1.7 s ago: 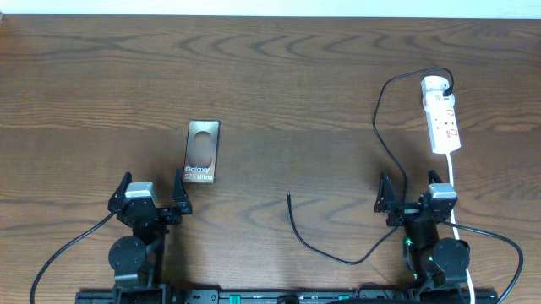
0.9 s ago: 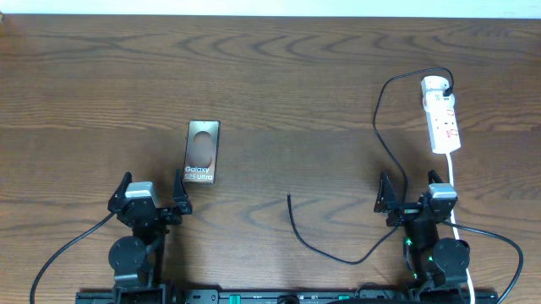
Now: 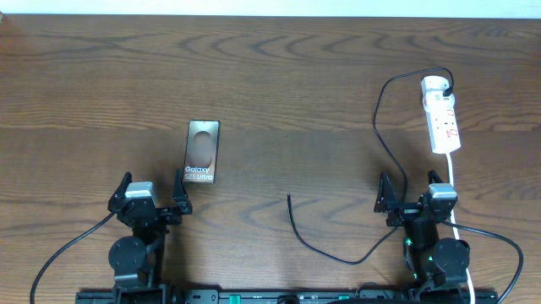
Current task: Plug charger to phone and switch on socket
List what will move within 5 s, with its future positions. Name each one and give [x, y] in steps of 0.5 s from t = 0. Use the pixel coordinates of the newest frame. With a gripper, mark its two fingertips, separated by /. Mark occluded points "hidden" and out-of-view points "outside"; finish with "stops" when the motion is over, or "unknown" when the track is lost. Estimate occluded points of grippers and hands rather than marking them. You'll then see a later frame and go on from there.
robot's left gripper: [135, 173]/[179, 172] [135, 173]/[179, 172] [135, 173]/[179, 172] [135, 173]/[179, 172] [135, 173]/[179, 172] [136, 174]/[180, 173] [130, 165]/[177, 164] [120, 132]/[169, 127] [148, 120]/[169, 117] [141, 103]/[184, 97] [165, 98]/[206, 98]

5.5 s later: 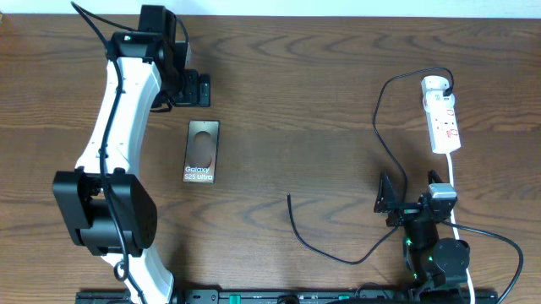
robot's left gripper: [165, 101]/[206, 101] [171, 126]/[209, 126] [174, 138]/[211, 138] [181, 143]/[217, 144] [182, 147]/[218, 148] [182, 146]/[218, 146] [183, 151]/[218, 151] [190, 148]/[225, 149] stops

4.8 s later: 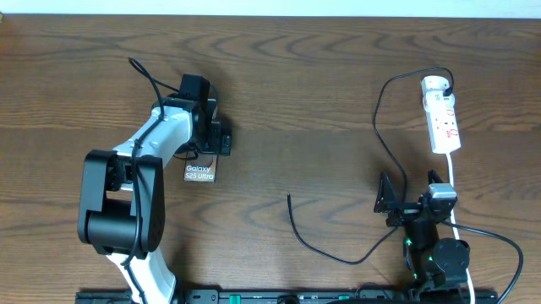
Galaxy S25 Ultra phone: [202, 151] [202, 151] [202, 151] [202, 151] [202, 151] [201, 151] [201, 150] [201, 150] [202, 111] [227, 117] [233, 118]
robot's left gripper: [190, 146]/[226, 148] [187, 148]/[222, 151] [186, 149]/[222, 152] [186, 149]/[222, 152] [189, 147]/[219, 150] [191, 147]/[218, 149] [191, 147]/[218, 149] [191, 147]/[217, 149] [188, 108]/[218, 106] [222, 125]/[233, 98] [237, 132]/[236, 96]

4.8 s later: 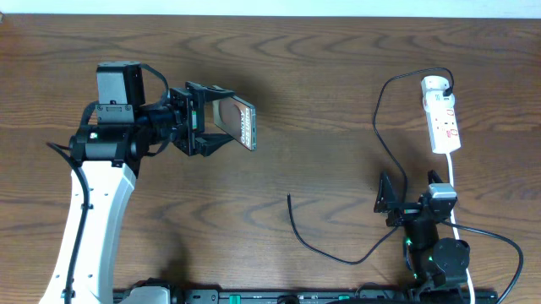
Galaxy S25 Ultra phone: [232, 118] [234, 119] [223, 127] [200, 143] [192, 149] [192, 149] [194, 150] [196, 150] [201, 150] stops
robot's left gripper: [232, 130]/[233, 95] [238, 133]/[236, 96] [217, 142]/[220, 108] [185, 158]/[190, 126] [182, 163]/[186, 131] [185, 164]/[187, 133] [185, 164]/[187, 133] [188, 164]/[190, 133] [194, 164]/[196, 133] [198, 165]/[201, 134] [198, 165]/[201, 134]
robot's right gripper: [384, 173]/[428, 172] [381, 174]/[425, 171] [375, 177]/[417, 172] [373, 152]/[417, 144] [309, 94]/[321, 81] [252, 117]/[262, 121] [211, 137]/[230, 140] [203, 141]/[222, 143] [202, 143]/[219, 144] stops

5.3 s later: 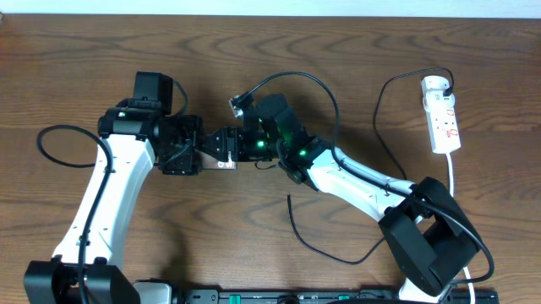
Galaxy S25 Ultra phone: [205, 151] [206, 151] [207, 151] [207, 151] [206, 151] [205, 151] [205, 152] [205, 152] [224, 122] [242, 82] [228, 76]
robot's left gripper: [199, 165]/[202, 134] [199, 165]/[203, 134] [199, 165]/[203, 134] [199, 165]/[203, 134] [199, 165]/[203, 134] [199, 165]/[203, 134] [199, 168]/[204, 130] [199, 168]/[206, 129] [198, 154]/[207, 114] [194, 123]/[206, 85] [194, 90]/[203, 53]
robot's right gripper: [200, 146]/[215, 147] [200, 147]/[214, 148] [202, 149]/[214, 150] [203, 150]/[212, 151] [205, 151]/[209, 151] [207, 150]/[208, 150] [207, 151]/[208, 151] [208, 151]/[208, 151] [240, 123]/[241, 123] [258, 77]/[258, 78] [230, 78]/[230, 78]

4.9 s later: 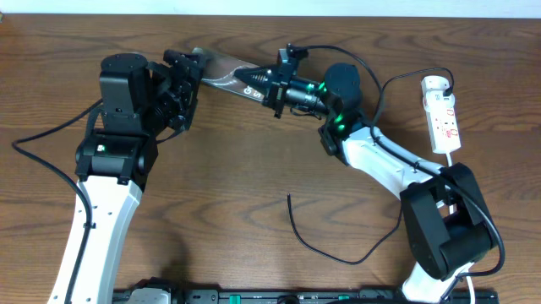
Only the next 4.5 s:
Galaxy S25 Ultra phone: [232, 74] [216, 85] [211, 79] [210, 79] [193, 75] [150, 65] [157, 77] [188, 93] [212, 104] [207, 102]
robot's left gripper: [194, 93]/[204, 56] [191, 78]/[200, 50] [192, 69]/[194, 62] [191, 61]/[192, 59] [189, 61]/[190, 60] [135, 52]/[135, 51] [146, 52]/[145, 51] [212, 76]/[212, 75] [210, 79]/[210, 78] [207, 78]/[207, 77]
robot's right gripper: [235, 76]/[235, 77] [219, 87]/[219, 87] [219, 81]/[219, 82] [218, 80]/[218, 80] [215, 70]/[211, 107] [247, 50]/[243, 81] [271, 85]/[289, 108] [286, 144]/[326, 142] [276, 203]/[310, 198] [277, 221]/[302, 219]

